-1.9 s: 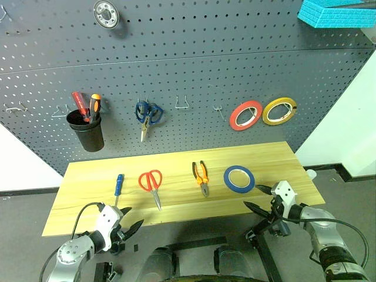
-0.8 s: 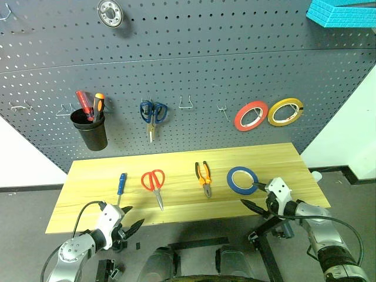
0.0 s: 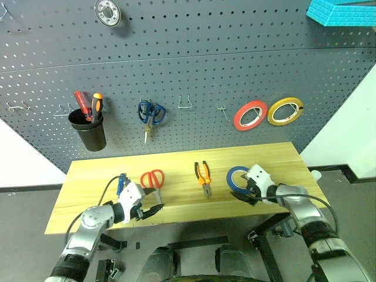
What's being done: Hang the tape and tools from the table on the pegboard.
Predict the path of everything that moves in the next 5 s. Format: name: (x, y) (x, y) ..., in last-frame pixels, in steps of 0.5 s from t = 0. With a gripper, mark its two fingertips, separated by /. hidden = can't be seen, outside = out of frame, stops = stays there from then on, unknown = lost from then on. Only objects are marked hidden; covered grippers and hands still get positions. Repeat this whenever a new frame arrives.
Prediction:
blue tape roll: (243, 180) (241, 180) (241, 180) (251, 173) (231, 146) (224, 121) (220, 118) (220, 117) (214, 116) (211, 115) (212, 112)
orange-handled pliers: (204, 179) (203, 179) (203, 179) (203, 179) (202, 177) (202, 177) (201, 177) (201, 177) (197, 177) (195, 176) (195, 174)
red-handled scissors: (154, 187) (153, 187) (153, 187) (154, 187) (153, 186) (153, 186) (151, 186) (152, 184) (148, 186) (145, 185) (145, 183)
blue screwdriver: (119, 191) (118, 192) (118, 192) (119, 191) (117, 190) (117, 190) (115, 190) (116, 189) (112, 192) (110, 193) (109, 191)
left gripper: (156, 189)/(164, 204) (173, 190)/(180, 207) (169, 196)/(176, 213) (159, 188)/(168, 203) (166, 155)/(177, 170) (169, 155)/(181, 169) (160, 157)/(172, 172) (137, 166)/(147, 179) (134, 170)/(144, 183) (134, 174)/(144, 187) (133, 180)/(144, 193)
right gripper: (230, 192)/(241, 176) (229, 196)/(236, 182) (234, 192)/(238, 186) (247, 187)/(248, 183) (231, 160)/(230, 156) (225, 135)/(224, 132) (204, 178)/(209, 165) (189, 183)/(194, 162) (188, 180)/(197, 171) (189, 180)/(199, 177) (191, 182)/(199, 179)

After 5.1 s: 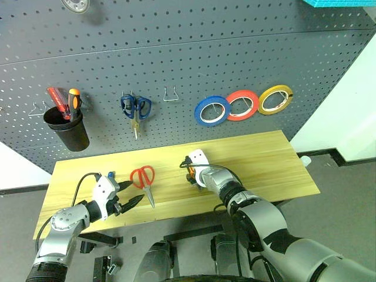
blue tape roll: (212, 111) (212, 111) (220, 112) (224, 110) (224, 105) (226, 100) (226, 99) (225, 99) (230, 101) stops
orange-handled pliers: (194, 173) (189, 170) (154, 106) (152, 64) (173, 51) (177, 48) (176, 67) (173, 75) (182, 76) stops
red-handled scissors: (145, 183) (145, 183) (149, 181) (150, 180) (148, 177) (148, 173) (147, 173) (147, 173) (151, 172) stops
blue screwdriver: (109, 190) (109, 190) (113, 187) (114, 184) (111, 182) (110, 179) (110, 178) (110, 178) (115, 176) stops
left gripper: (133, 182)/(145, 194) (129, 175)/(140, 188) (110, 147)/(129, 155) (109, 136)/(130, 143) (121, 141)/(142, 150) (124, 145)/(145, 155) (124, 144)/(145, 153) (115, 145)/(137, 153) (132, 157)/(152, 162) (140, 171)/(159, 173) (146, 178)/(160, 178)
right gripper: (192, 182)/(199, 179) (189, 179)/(196, 175) (156, 121)/(166, 104) (151, 81)/(165, 62) (168, 66)/(184, 53) (169, 61)/(187, 51) (162, 69)/(187, 55) (160, 95)/(183, 66) (192, 182)/(196, 150) (206, 206)/(210, 177) (211, 208)/(216, 180)

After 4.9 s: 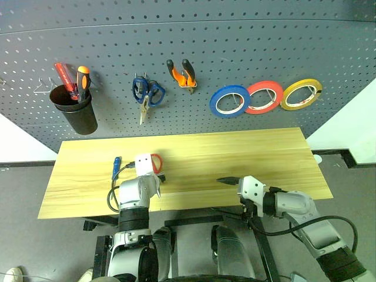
blue tape roll: (230, 101) (229, 102) (226, 102) (229, 102) (228, 106) (224, 109) (222, 110) stops
orange-handled pliers: (183, 76) (183, 78) (180, 78) (183, 78) (183, 82) (180, 87) (179, 88) (181, 88) (176, 89) stops
red-handled scissors: (152, 172) (151, 172) (146, 171) (130, 154) (106, 114) (124, 109) (145, 112) (141, 111) (133, 113) (137, 114) (136, 114)
blue screwdriver: (115, 175) (115, 176) (113, 177) (115, 176) (115, 179) (115, 183) (115, 183) (116, 183) (113, 185) (109, 175) (101, 146)
left gripper: (145, 178)/(161, 178) (150, 180)/(155, 180) (145, 178)/(150, 178) (130, 167)/(134, 168) (115, 130)/(119, 132) (125, 122)/(129, 123) (118, 121)/(134, 126) (106, 161)/(126, 164) (106, 177)/(120, 178) (107, 170)/(113, 170) (100, 143)/(106, 143)
right gripper: (211, 208)/(216, 180) (211, 206)/(216, 179) (208, 199)/(214, 171) (203, 165)/(211, 135) (202, 154)/(210, 122) (201, 155)/(209, 124) (201, 157)/(210, 126) (203, 182)/(209, 153) (208, 202)/(213, 172) (210, 192)/(215, 163) (209, 155)/(216, 123)

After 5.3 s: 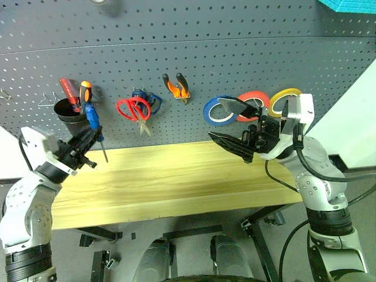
blue tape roll: (222, 110) (222, 110) (222, 110) (222, 110) (221, 110) (221, 110) (220, 111) (217, 113) (215, 115) (215, 117) (215, 118)
orange-handled pliers: (178, 89) (178, 89) (178, 89) (178, 89) (178, 89) (178, 89) (178, 90) (176, 91) (174, 95) (174, 98) (175, 98)
red-handled scissors: (136, 114) (139, 114) (139, 114) (140, 114) (139, 114) (137, 113) (138, 114) (137, 116) (135, 119) (138, 121) (139, 121)
blue screwdriver: (96, 128) (33, 49) (64, 88) (131, 130) (167, 147) (170, 147) (169, 148) (168, 149) (167, 152) stops
left gripper: (96, 126)/(102, 127) (28, 46)/(38, 44) (31, 55)/(57, 58) (45, 67)/(72, 70) (54, 73)/(80, 75) (74, 79)/(96, 85) (108, 120)/(130, 126) (130, 154)/(151, 160) (127, 163)/(147, 170) (121, 168)/(139, 178) (118, 176)/(135, 189)
right gripper: (208, 132)/(217, 99) (206, 144)/(213, 111) (205, 148)/(213, 116) (203, 150)/(212, 118) (202, 151)/(211, 120) (202, 152)/(211, 120) (203, 159)/(213, 131) (206, 168)/(216, 145) (210, 177)/(221, 156) (217, 182)/(228, 161) (226, 190)/(235, 169)

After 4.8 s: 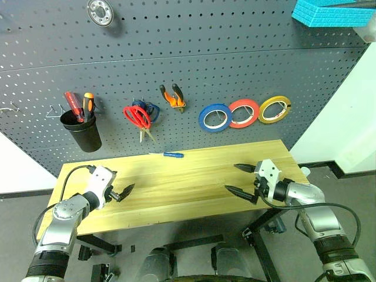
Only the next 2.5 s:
left gripper: (117, 172)/(135, 183) (119, 182)/(135, 197) (121, 183)/(136, 200) (122, 184)/(136, 201) (120, 192)/(135, 210) (121, 193)/(135, 211)
right gripper: (224, 186)/(234, 165) (229, 196)/(236, 175) (229, 197)/(236, 175) stops

